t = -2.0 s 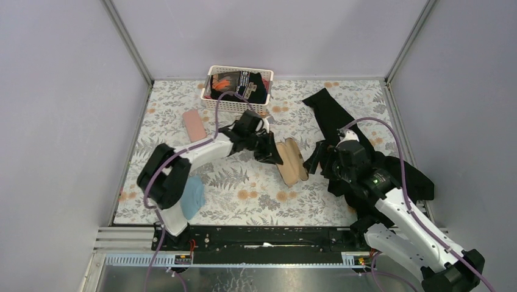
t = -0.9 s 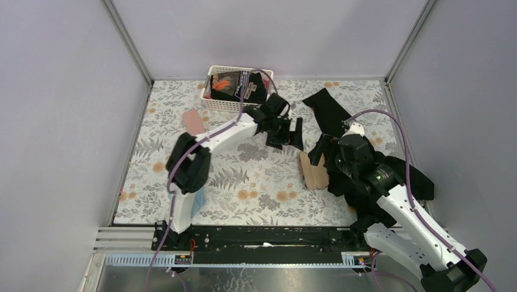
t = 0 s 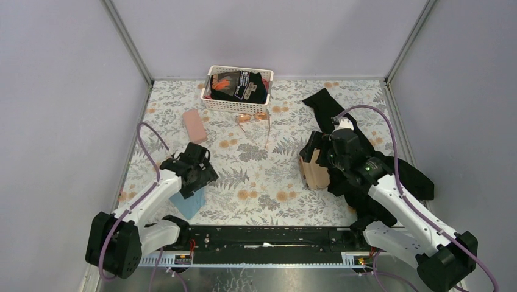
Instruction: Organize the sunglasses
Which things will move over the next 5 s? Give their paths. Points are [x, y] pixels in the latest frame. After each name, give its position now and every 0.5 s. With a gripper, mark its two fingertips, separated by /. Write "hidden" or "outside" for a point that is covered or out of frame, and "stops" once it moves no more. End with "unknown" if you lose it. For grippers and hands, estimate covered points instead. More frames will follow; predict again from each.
light blue cleaning cloth: [187, 198] [187, 198] [187, 198] [233, 190] [261, 185] [266, 184] stops
robot's left gripper: [194, 192]/[213, 180] [200, 190]/[205, 187] [203, 190]/[203, 190] [244, 183]/[244, 183] [276, 174]/[288, 174] [248, 200]/[256, 198] [250, 206]/[254, 205] [256, 203]/[256, 203] [254, 202]/[254, 202] [252, 202]/[258, 199] [256, 201]/[256, 201]
robot's right gripper: [301, 152]/[322, 155] [300, 153]/[321, 156] [300, 152]/[321, 156] [305, 152]/[326, 155] [310, 155]/[332, 158] [287, 189]/[296, 187] [286, 193]/[292, 193] [284, 192]/[287, 192] stops

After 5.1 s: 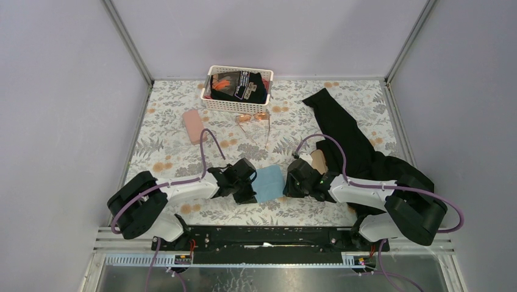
robot's left gripper: [256, 201]/[256, 201] [255, 200]/[255, 200] [253, 198]/[256, 197] [253, 200]/[257, 199] [254, 197]/[254, 197] [251, 191]/[251, 191] [255, 195]/[255, 195] [256, 198]/[256, 198] [257, 200]/[257, 200] [260, 198]/[260, 198] [255, 191]/[255, 191]
robot's right gripper: [284, 192]/[287, 192] [287, 192]/[287, 192] [283, 187]/[283, 187] [284, 188]/[284, 188] [283, 186]/[283, 186] [279, 179]/[279, 179] [279, 181]/[279, 181] [281, 182]/[281, 182] [281, 182]/[281, 182] [281, 181]/[281, 181] [280, 176]/[280, 176]

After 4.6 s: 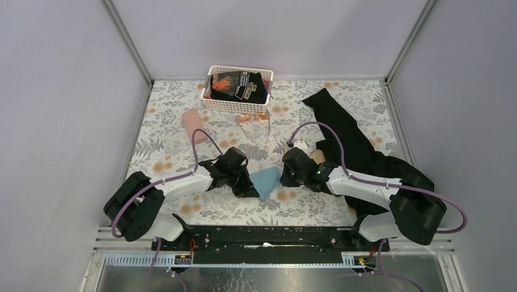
robot's left gripper: [259, 195]/[259, 195] [254, 190]/[254, 190] [252, 187]/[252, 187] [251, 186]/[251, 186] [252, 183]/[252, 183] [252, 183]/[252, 183] [251, 165]/[254, 163] [251, 180]/[255, 178] [250, 179]/[254, 178] [254, 187]/[258, 186] [254, 185]/[258, 184]
robot's right gripper: [281, 180]/[281, 180] [280, 175]/[280, 175] [278, 172]/[278, 172] [280, 171]/[280, 171] [279, 170]/[279, 170] [279, 171]/[279, 171] [276, 167]/[280, 167] [273, 170]/[273, 170] [277, 171]/[277, 171] [279, 179]/[279, 179] [270, 177]/[270, 177]

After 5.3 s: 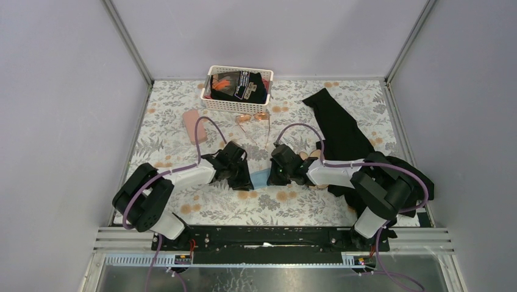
tan open glasses case: [314, 170] [314, 170] [314, 170] [313, 170] [303, 167] [298, 164] stops
robot's left gripper: [249, 189]/[253, 188] [250, 173]/[255, 172] [243, 188]/[249, 186] [243, 186]/[249, 185] [242, 186]/[248, 185] [241, 186]/[246, 185] [241, 184]/[246, 182] [245, 184]/[250, 181] [247, 181]/[252, 179] [243, 184]/[248, 182] [250, 182]/[255, 180]
robot's right gripper: [268, 182]/[268, 182] [278, 165]/[278, 165] [290, 162]/[294, 162] [299, 161]/[306, 161] [288, 163]/[288, 163] [278, 169]/[285, 163] [272, 169]/[280, 166] [275, 179]/[284, 179] stops

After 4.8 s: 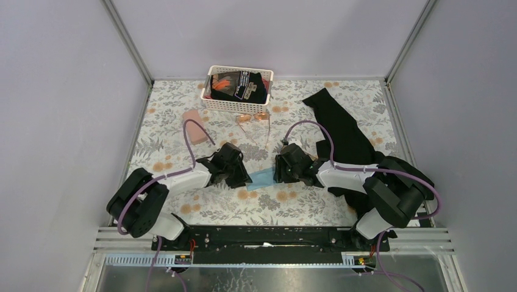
light blue cleaning cloth: [264, 178] [264, 178] [263, 179] [263, 180] [263, 180] [263, 180] [263, 180] [263, 180] [271, 174] [282, 167] [294, 160]
robot's left gripper: [246, 184]/[251, 181] [253, 182]/[253, 182] [249, 184]/[249, 184] [249, 185]/[249, 185] [249, 185]/[249, 185] [249, 185]/[249, 185] [249, 185]/[249, 185] [249, 185]/[249, 185] [253, 178]/[253, 178] [280, 156]/[280, 156] [290, 155]/[290, 155]
robot's right gripper: [274, 177]/[283, 177] [274, 177]/[284, 177] [270, 177]/[281, 176] [267, 178]/[277, 177] [267, 180]/[271, 179] [271, 178]/[278, 177] [269, 178]/[274, 177] [270, 178]/[270, 178] [273, 174]/[273, 174] [287, 160]/[287, 160] [303, 157]/[303, 157]

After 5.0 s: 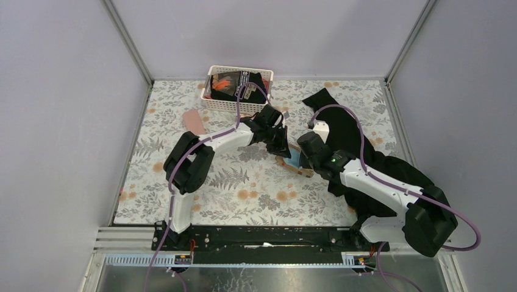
light blue cleaning cloth: [295, 159] [294, 162] [292, 164] stops
robot's left gripper: [289, 155]/[289, 155] [287, 158]/[287, 158] [284, 159]/[284, 159] [280, 166]/[280, 166] [280, 168]/[280, 168] [279, 167]/[279, 167] [279, 166]/[279, 166] stops
robot's right gripper: [303, 158]/[303, 158] [304, 164]/[304, 164] [304, 167]/[304, 167] [303, 172]/[303, 172] stops

